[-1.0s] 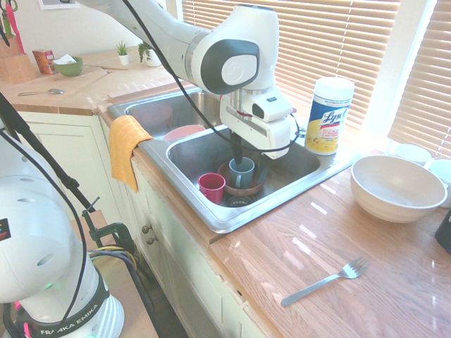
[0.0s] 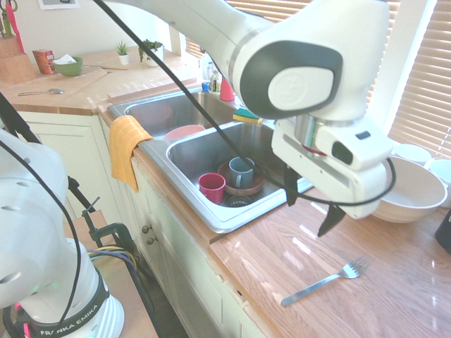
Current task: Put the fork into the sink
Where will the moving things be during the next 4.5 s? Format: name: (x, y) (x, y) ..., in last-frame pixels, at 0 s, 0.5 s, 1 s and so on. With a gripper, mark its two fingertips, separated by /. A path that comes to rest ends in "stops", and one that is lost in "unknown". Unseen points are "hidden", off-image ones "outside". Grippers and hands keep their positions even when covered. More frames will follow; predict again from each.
silver fork: (328, 280) (328, 280) (328, 280) (329, 281) (330, 283) (339, 274) (315, 181) (256, 160) (252, 193) hidden
gripper: (324, 234)/(295, 206) (336, 275)/(307, 243) (340, 292)/(311, 257) (336, 290)/(315, 265) (331, 286)/(322, 275) (336, 275)/(335, 274) (326, 177)/(326, 177) (255, 160)/(255, 160) (252, 196)/(252, 196) (253, 208)/(253, 207)

